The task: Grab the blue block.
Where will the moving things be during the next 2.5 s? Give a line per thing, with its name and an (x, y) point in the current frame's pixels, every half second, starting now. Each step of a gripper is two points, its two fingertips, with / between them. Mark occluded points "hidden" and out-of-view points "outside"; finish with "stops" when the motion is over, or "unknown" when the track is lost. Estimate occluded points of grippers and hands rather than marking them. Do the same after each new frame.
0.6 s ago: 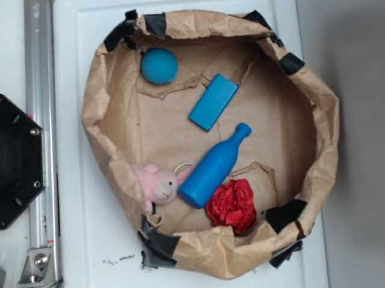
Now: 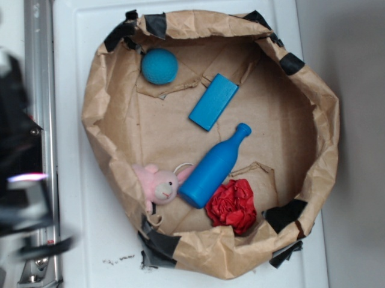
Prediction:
blue rectangular block: (214, 102) (214, 103) (219, 108) (221, 114) (219, 118) (192, 119)
blue plastic bottle: (214, 167) (215, 166) (221, 158) (217, 147) (176, 124) (156, 142)
crumpled red paper: (232, 206) (232, 206) (231, 205) (232, 205) (237, 209) (247, 206)
robot's right gripper: (13, 96)/(31, 193) (177, 86)/(223, 134) (194, 82)/(239, 112) (207, 84)/(247, 114) (215, 91)/(244, 116) (204, 95)/(224, 130)

